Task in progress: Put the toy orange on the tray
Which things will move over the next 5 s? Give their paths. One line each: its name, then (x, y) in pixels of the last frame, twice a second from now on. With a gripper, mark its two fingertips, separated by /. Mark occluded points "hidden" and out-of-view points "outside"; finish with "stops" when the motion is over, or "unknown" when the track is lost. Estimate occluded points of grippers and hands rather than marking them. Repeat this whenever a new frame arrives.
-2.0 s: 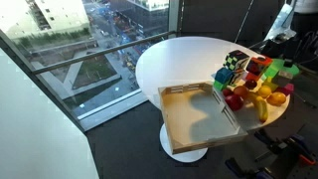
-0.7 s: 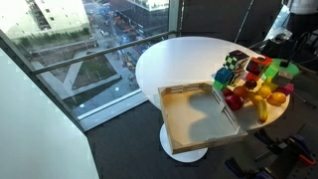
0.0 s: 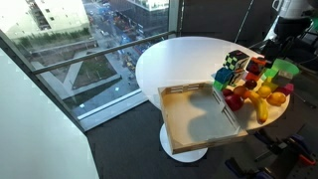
gripper: (282, 57)/(269, 67) (269, 61)/(255, 69) (266, 64)/(252, 71) (266, 65)/(252, 72) (265, 71)/(251, 79) (261, 76)/(248, 84) (261, 81)/(248, 89) (259, 85)/(246, 92) (257, 84)/(244, 92) (254, 85)/(242, 92) (253, 87)/(240, 94)

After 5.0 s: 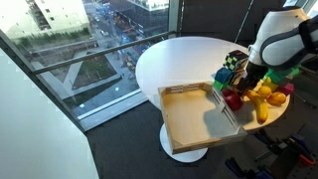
toy orange: (241, 92) (242, 91) (242, 90) (243, 90) (244, 87) (243, 83) (237, 78) (228, 78) (218, 83) (216, 86) (212, 88)
gripper: (253, 87)/(240, 94) (249, 86)/(237, 93) (247, 84)/(235, 92) (244, 86)/(234, 92) (245, 84)/(235, 90) (247, 78)/(237, 84) (239, 73)/(229, 79) (229, 72)/(218, 78) (221, 79)/(210, 85) (220, 81)/(209, 88) (220, 83)/(208, 90)

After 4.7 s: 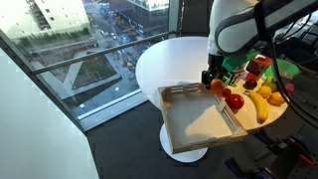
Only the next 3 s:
toy orange: (216, 87) (210, 89) (203, 92) (197, 95) (200, 95) stops
gripper: (220, 82)/(209, 88) (221, 83)/(207, 91) (221, 83)/(208, 92) (224, 78)/(210, 86) (235, 71)/(220, 78) (259, 70)/(244, 77) (283, 64)/(267, 71)

